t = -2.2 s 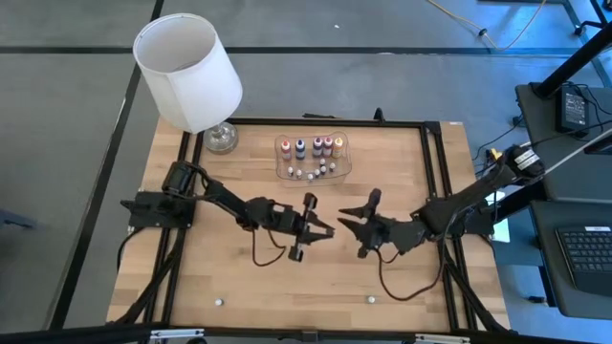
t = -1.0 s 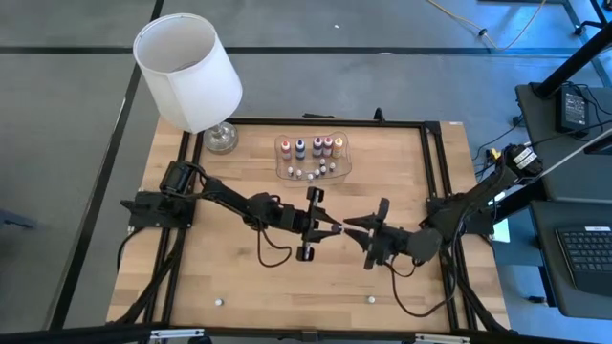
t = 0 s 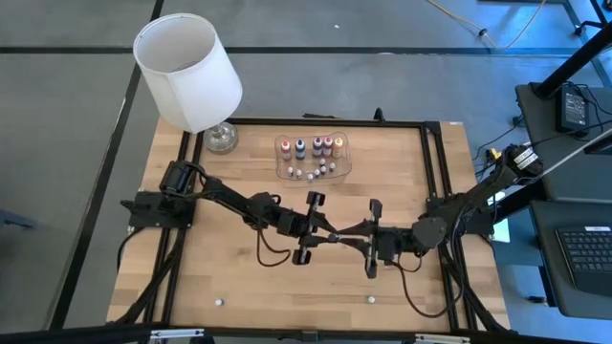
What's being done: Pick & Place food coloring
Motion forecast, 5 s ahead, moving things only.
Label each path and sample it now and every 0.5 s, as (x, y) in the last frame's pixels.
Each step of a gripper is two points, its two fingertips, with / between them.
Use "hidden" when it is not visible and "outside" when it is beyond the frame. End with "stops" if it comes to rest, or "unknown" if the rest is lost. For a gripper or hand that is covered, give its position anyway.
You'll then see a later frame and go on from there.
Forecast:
small white-capped food coloring bottle: (336, 238) (337, 237) (347, 221) (350, 217) (349, 212) (349, 213) (349, 215) (349, 215) hidden (349, 215) (349, 215)
robot's left gripper: (338, 235)/(336, 241) (340, 235)/(338, 241) (334, 226)/(332, 238) (331, 219)/(330, 231) (331, 220)/(330, 232) (331, 220)/(330, 232) (331, 220)/(330, 232) (331, 220)/(330, 232) (331, 220)/(330, 232) (330, 225)/(329, 236) (343, 222)/(342, 233)
robot's right gripper: (337, 239)/(337, 233) (337, 235)/(337, 230) (350, 222)/(351, 218) (355, 211)/(353, 211) (352, 205)/(349, 207) (352, 208)/(348, 210) (351, 210)/(348, 212) (352, 211)/(347, 214) (351, 206)/(344, 209) (363, 240)/(360, 231) (372, 242)/(369, 232)

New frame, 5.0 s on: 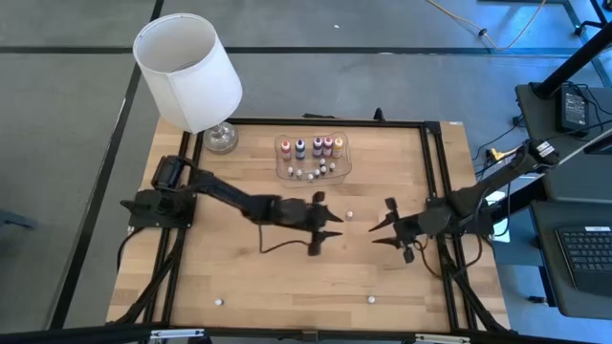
robot's left gripper: (343, 222)/(342, 233) (346, 203)/(347, 213) (354, 206)/(355, 215) (354, 206)/(355, 217) (354, 206)/(356, 219) (352, 205)/(354, 218) (352, 206)/(353, 219) (350, 209)/(351, 221) (349, 208)/(350, 219) (352, 209)/(353, 217) (352, 211)/(352, 214)

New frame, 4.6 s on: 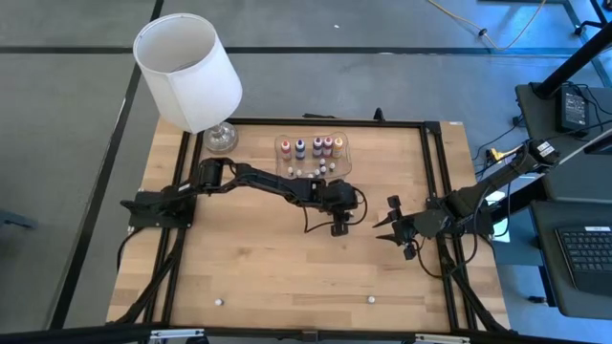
robot's left gripper: (352, 209)/(352, 216) (352, 212)/(352, 215) (340, 183)/(341, 186) (318, 155)/(320, 158) (310, 159)/(313, 161) stops

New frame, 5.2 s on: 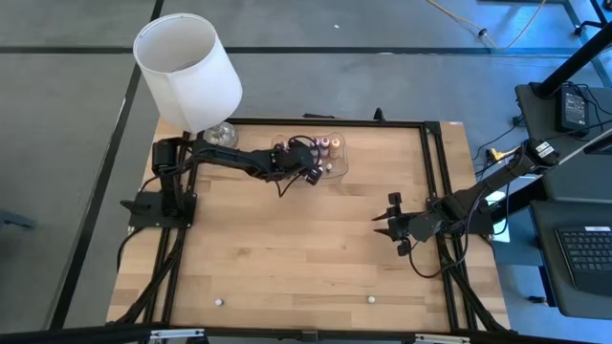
robot's left gripper: (306, 158)/(308, 160) (305, 160)/(308, 162) (311, 159)/(314, 161) (311, 161)/(314, 162) (311, 159)/(314, 161) (309, 161)/(311, 163) (309, 161)/(312, 163) (308, 160)/(313, 163) (317, 159)/(321, 163) (308, 233)/(307, 240) (296, 240)/(296, 247)
robot's right gripper: (374, 230)/(372, 221) (374, 230)/(372, 220) (374, 230)/(372, 220) (373, 230)/(372, 221) (373, 230)/(372, 221) (373, 230)/(372, 221) (373, 230)/(372, 221) (373, 230)/(372, 221) (373, 230)/(372, 221) (374, 234)/(372, 224) (372, 250)/(367, 237)

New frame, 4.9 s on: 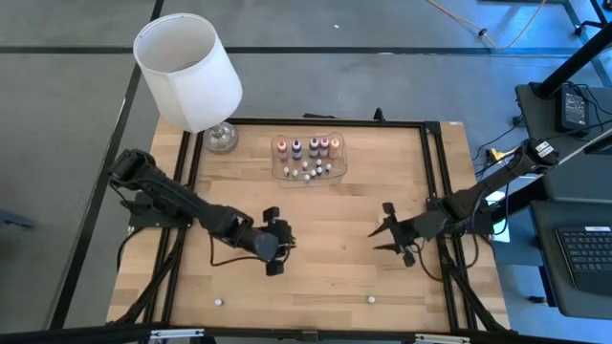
robot's left gripper: (295, 239)/(295, 246) (298, 244)/(297, 250) (296, 242)/(296, 248) (297, 238)/(297, 244) (295, 235)/(295, 240) (296, 228)/(296, 234) (297, 217)/(298, 223) stops
robot's right gripper: (372, 247)/(369, 236) (383, 276)/(367, 254) (373, 290)/(361, 271) (369, 298)/(360, 284) (365, 296)/(361, 281) (370, 305)/(369, 290) (369, 305)/(368, 290) (370, 307)/(369, 292) (371, 304)/(371, 296) (374, 294)/(375, 290) (353, 215)/(354, 211)

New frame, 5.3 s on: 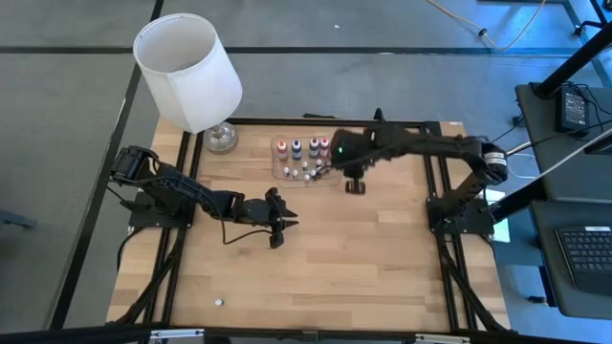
robot's right gripper: (346, 177)/(346, 173) (336, 164)/(336, 160) (331, 171)/(331, 167) (328, 172)/(328, 169) (326, 172)/(326, 169) (325, 176)/(325, 173) stops

